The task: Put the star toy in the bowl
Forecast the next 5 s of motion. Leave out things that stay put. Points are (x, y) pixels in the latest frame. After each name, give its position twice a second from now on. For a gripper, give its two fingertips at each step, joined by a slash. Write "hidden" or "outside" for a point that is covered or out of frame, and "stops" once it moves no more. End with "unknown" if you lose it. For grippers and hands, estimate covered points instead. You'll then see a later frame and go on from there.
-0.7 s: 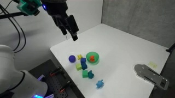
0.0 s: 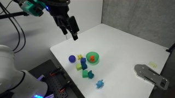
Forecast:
gripper: (75, 40)/(66, 35) (79, 40)/(70, 35) (80, 42)/(74, 37) (81, 48)/(76, 43) (79, 51)/(74, 47) (80, 52)/(74, 49) (80, 53)/(74, 50) (80, 54)/(74, 52) (82, 54)/(75, 52) (82, 56)/(76, 54) (82, 57)/(76, 55)

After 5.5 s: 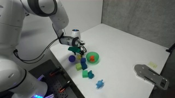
yellow star toy: (80, 57) (80, 57) (80, 57) (79, 57) (80, 54) (83, 49) (87, 49) (88, 52) (89, 56) (90, 58) (90, 58)
gripper: (81, 57)/(76, 55) (81, 57)/(76, 55) (82, 59)/(76, 57) (81, 59)/(78, 58) (82, 56)/(79, 55) (84, 50)/(81, 49) (90, 51)/(88, 50) (91, 56)/(89, 55) (92, 58)/(86, 55) (91, 55)/(86, 51) (88, 51)/(82, 47)

